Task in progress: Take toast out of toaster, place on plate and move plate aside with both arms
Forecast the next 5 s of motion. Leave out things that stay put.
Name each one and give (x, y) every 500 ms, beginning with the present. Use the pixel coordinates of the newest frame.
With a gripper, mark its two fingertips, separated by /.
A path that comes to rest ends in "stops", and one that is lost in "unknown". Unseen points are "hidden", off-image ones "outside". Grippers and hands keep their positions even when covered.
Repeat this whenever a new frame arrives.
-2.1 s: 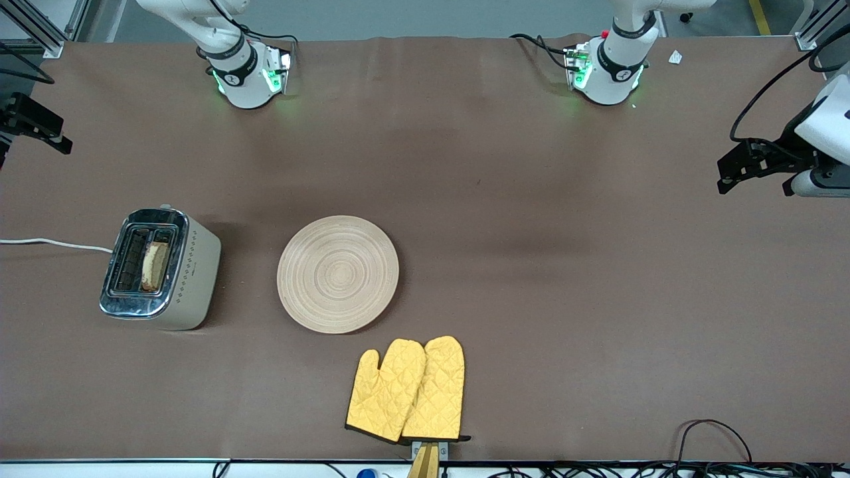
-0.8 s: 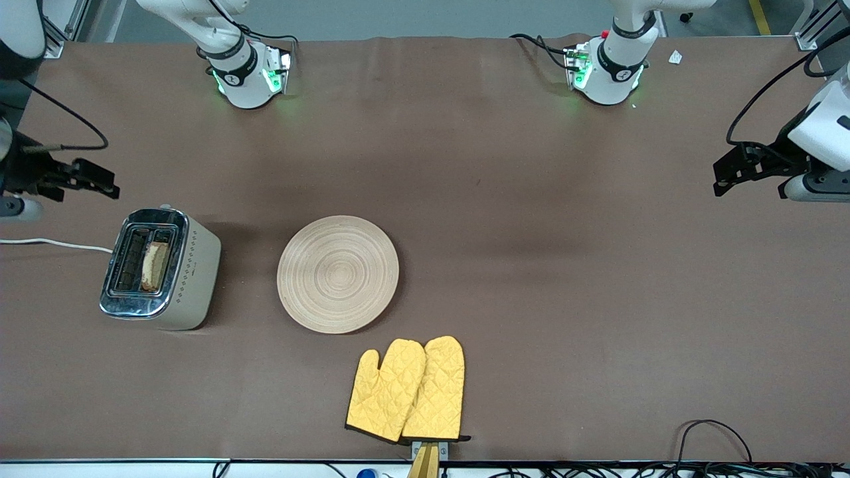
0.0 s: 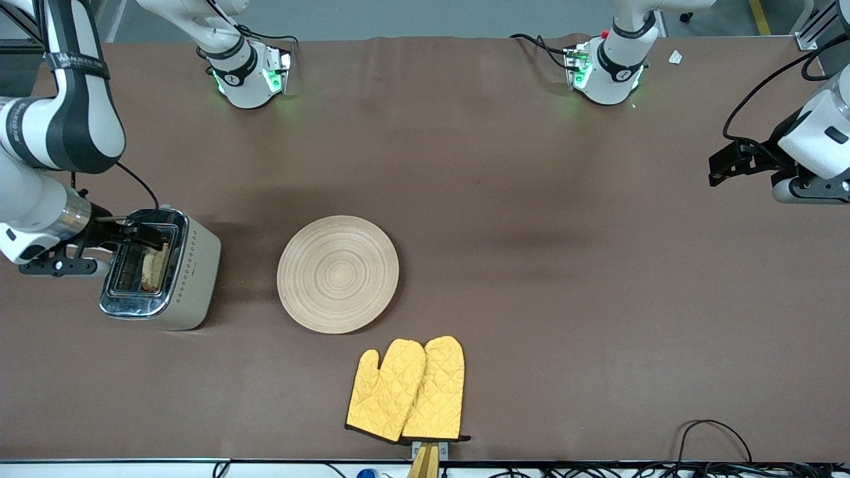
slice of toast: (161, 267) (161, 267) (157, 266) (147, 259) (172, 248) (268, 257) (320, 265) (334, 272) (322, 275) (320, 268) (322, 267)
robot's left gripper: (713, 182)/(770, 184) (719, 182)/(777, 183) (721, 192)/(781, 195) (725, 195)/(785, 198) (726, 192)/(787, 195) (733, 196)/(793, 198) (734, 204)/(793, 205) (730, 205)/(788, 207) (727, 210)/(784, 211) stops
robot's right gripper: (115, 247)/(158, 246) (130, 258)/(170, 258) (148, 261)/(158, 261) (122, 251)/(127, 251) (149, 231)/(155, 231) (268, 248)/(272, 248) (321, 257)/(324, 257) (329, 265)/(332, 265) (296, 267)/(299, 268) (298, 256)/(301, 257) (285, 253)/(302, 256)

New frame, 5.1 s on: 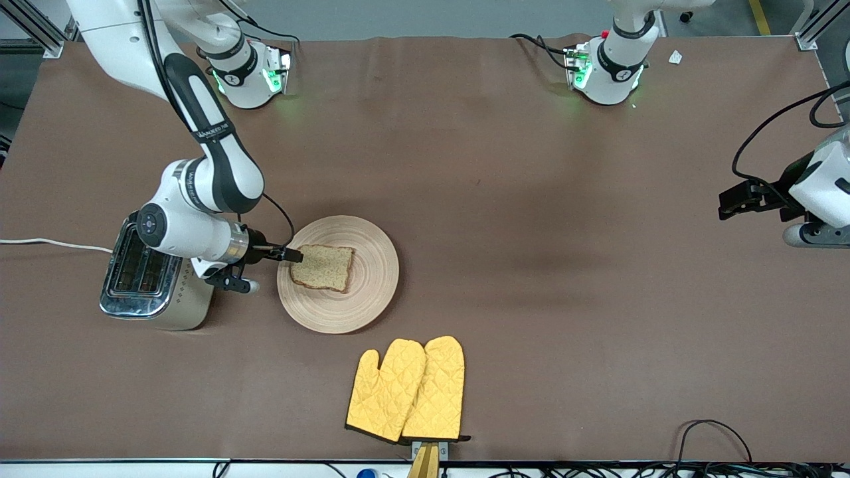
slice of toast: (323, 267) (323, 267) (323, 267) (323, 267) (323, 267) (323, 267) (322, 268) (343, 269) (381, 271) (479, 269) (586, 272)
round wooden plate: (337, 274) (337, 274) (337, 274) (337, 274) (337, 274) (337, 274) (337, 274) (357, 277) (395, 281) (495, 280) (606, 281)
robot's left gripper: (723, 214)/(780, 216) (675, 216)/(721, 220) (557, 256)/(587, 254) (458, 286)/(480, 276) (399, 279)/(423, 272) (383, 271)/(407, 268) (375, 265)/(388, 265) (382, 272)/(386, 272) (435, 288)/(438, 288) (552, 289)/(553, 290) (652, 286)/(653, 287)
robot's right gripper: (277, 253)/(300, 258) (240, 252)/(270, 258) (130, 215)/(168, 219) (55, 167)/(108, 169) (39, 157)/(95, 157) stops

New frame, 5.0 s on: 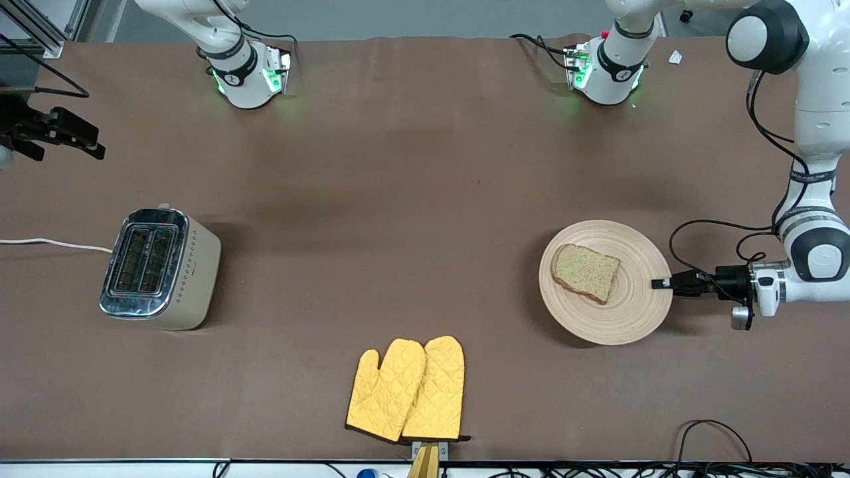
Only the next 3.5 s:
robot's left gripper: (652, 286)/(653, 287) (656, 281)/(657, 284) (694, 281)/(704, 291) (722, 282)/(755, 294) (735, 251)/(787, 258) (733, 222)/(788, 228) (729, 185)/(787, 188) (728, 173)/(784, 174)

